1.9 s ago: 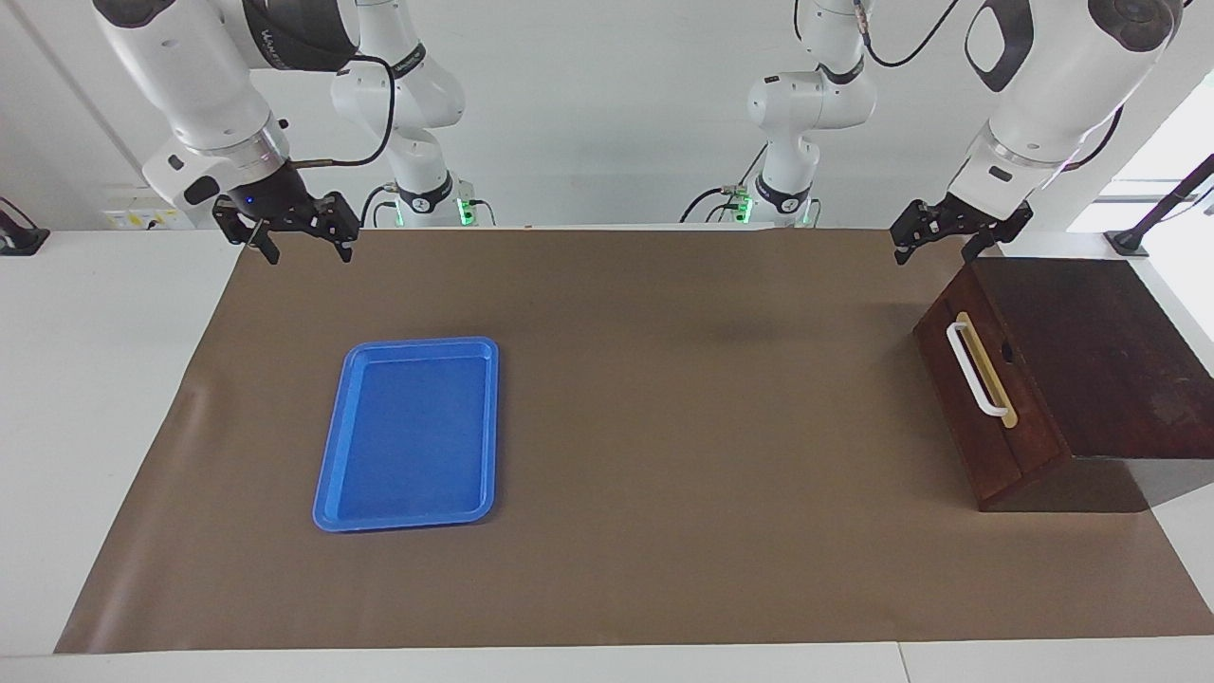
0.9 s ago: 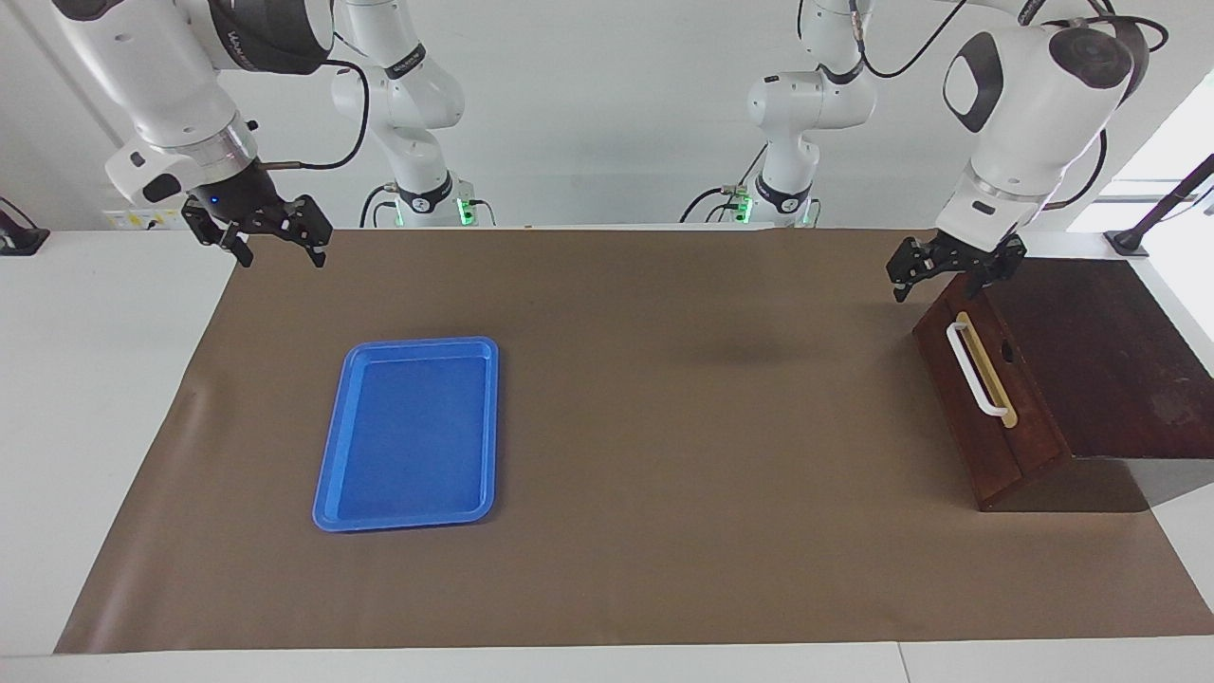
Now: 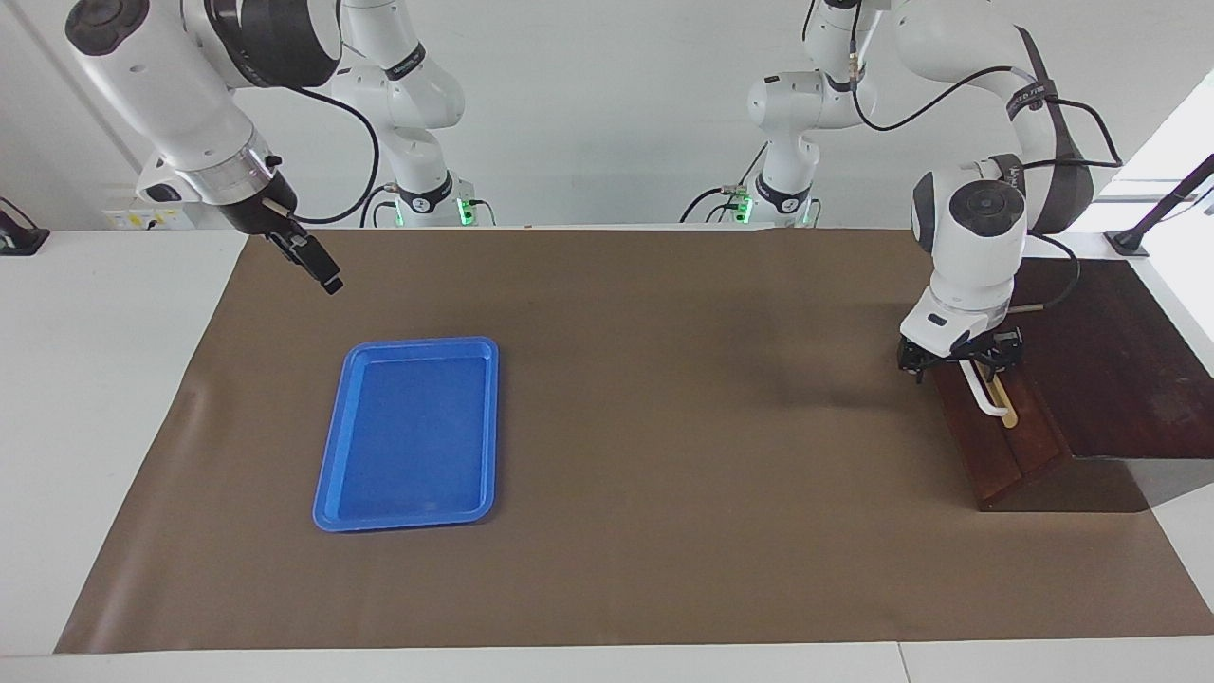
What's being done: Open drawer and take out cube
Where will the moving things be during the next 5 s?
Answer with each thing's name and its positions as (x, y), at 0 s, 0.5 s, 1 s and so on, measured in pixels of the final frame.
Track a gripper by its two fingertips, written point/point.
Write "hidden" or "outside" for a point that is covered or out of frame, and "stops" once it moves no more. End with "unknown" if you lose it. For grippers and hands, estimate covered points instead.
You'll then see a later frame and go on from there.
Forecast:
wooden drawer with white handle: (1058, 376) (1058, 376) (1037, 376) (993, 376) (964, 376) stops
yellow cube: hidden hidden (1003, 353) (966, 353) (937, 353) stops
robot's left gripper: (923, 381)/(988, 378) (924, 386)/(988, 383) (900, 397)/(961, 393) (835, 404)/(892, 395) (821, 402)/(878, 393) (846, 381)/(905, 364) (953, 373)/(982, 334) (1004, 373)/(997, 323) (974, 370)/(959, 323) (966, 379)/(946, 333) (961, 374)/(948, 347)
robot's right gripper: (296, 257)/(334, 288) (344, 262)/(356, 307) (403, 273)/(404, 324) (472, 331)/(473, 381) (518, 344)/(519, 396) (524, 339)/(530, 388) (509, 325)/(512, 375) stops

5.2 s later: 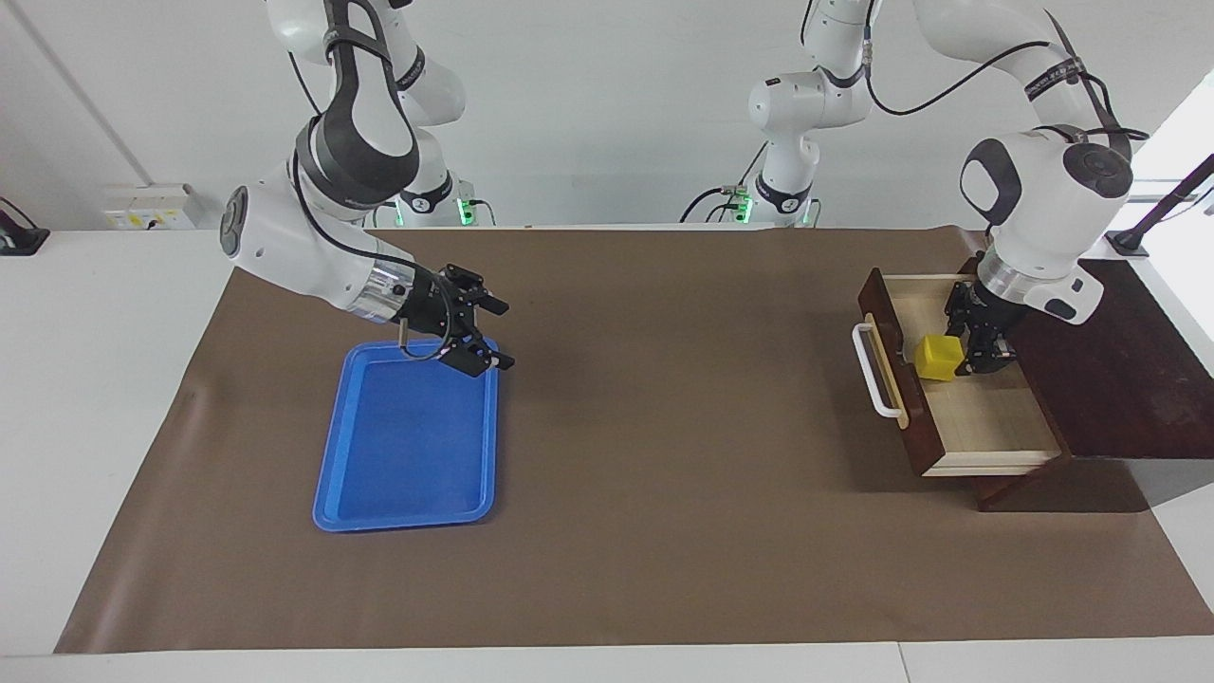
yellow cube: (939, 357) (955, 324) (830, 329) (718, 330) (658, 330) (644, 328) (644, 328) (643, 329) (643, 330) (634, 337) (590, 358)
robot's left gripper: (964, 373)/(951, 346) (980, 339)/(967, 308) (857, 346)/(838, 316) (731, 335)/(712, 308) (680, 344)/(664, 318) (666, 338)/(649, 313) (668, 340)/(651, 315) (671, 342)/(653, 317) (669, 343)/(651, 318) (664, 347)/(646, 322) (731, 362)/(701, 318)
robot's right gripper: (505, 314)/(510, 364) (503, 305)/(511, 355) (513, 323)/(524, 373) (558, 327)/(578, 373) (579, 324)/(600, 369) (605, 316)/(624, 362) (615, 311)/(632, 359) (623, 313)/(638, 357) (638, 321)/(649, 349) (632, 325)/(643, 353) (611, 338)/(619, 368)

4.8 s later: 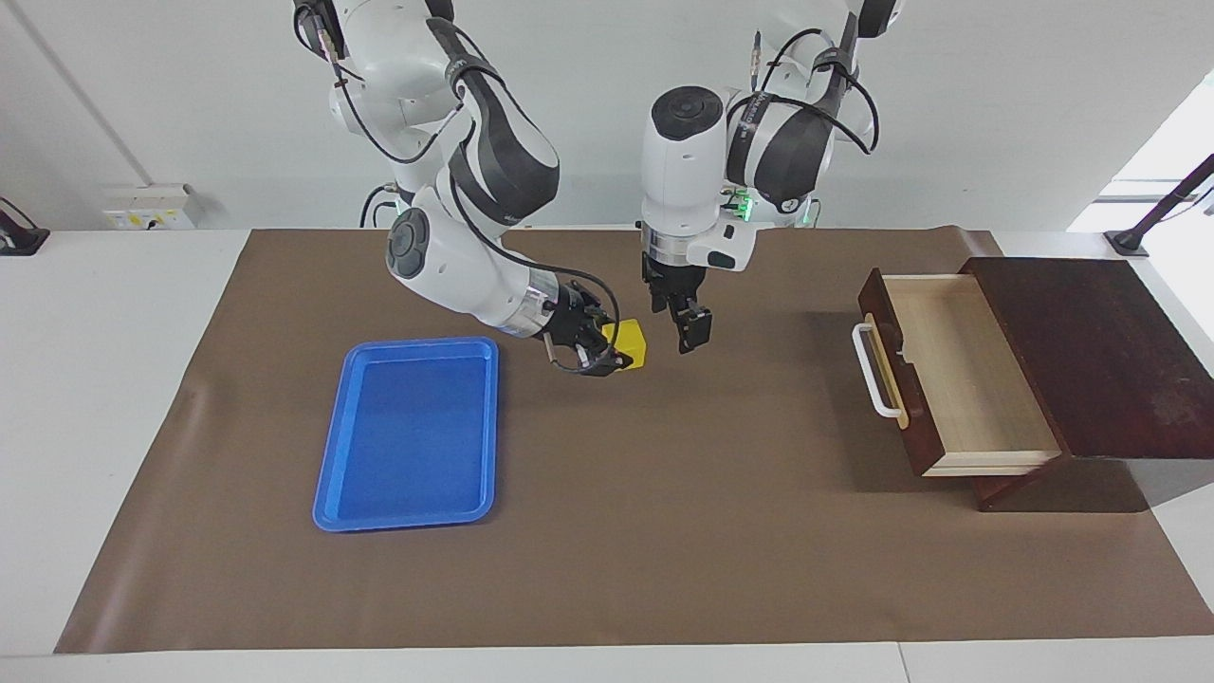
wooden drawer with white handle: (962, 376) (962, 376) (963, 376) (978, 376) (1047, 376) (1058, 376) stops
yellow cube: (624, 343) (552, 374) (411, 409) (407, 415) (414, 414) stops
robot's left gripper: (689, 351)/(662, 314) (796, 380)/(768, 332) (874, 397)/(854, 346) (915, 402)/(896, 352) (1003, 397)/(979, 348) (1009, 395)/(987, 346) (981, 351)/(985, 305) (904, 298)/(945, 269) (912, 271)/(969, 257) (900, 271)/(957, 258) (887, 264)/(945, 253)
robot's right gripper: (617, 334)/(626, 363) (562, 358)/(566, 389) (412, 396)/(406, 428) (412, 403)/(406, 433) (418, 401)/(414, 430) (421, 398)/(417, 430) (409, 376)/(405, 425) (348, 297)/(361, 340) (261, 249)/(312, 269) (261, 254)/(327, 254) (296, 256)/(364, 251)

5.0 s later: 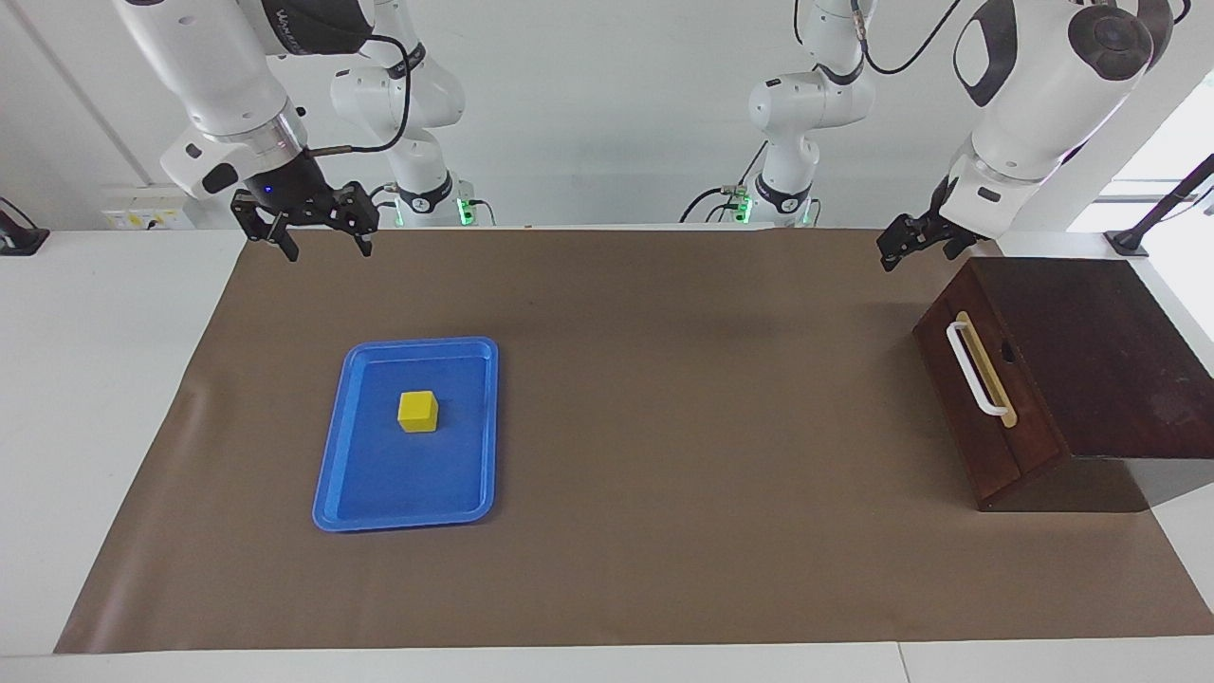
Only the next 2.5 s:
robot's left gripper: (888, 264)/(946, 253) (887, 260)/(947, 251) (906, 256)/(967, 249) (909, 256)/(969, 248) (917, 267)/(978, 260) (915, 269)/(976, 263)
robot's right gripper: (297, 256)/(365, 251) (286, 259)/(354, 255) (270, 258)/(337, 257) (248, 247)/(315, 249) (257, 250)/(326, 248) (263, 251)/(332, 249)

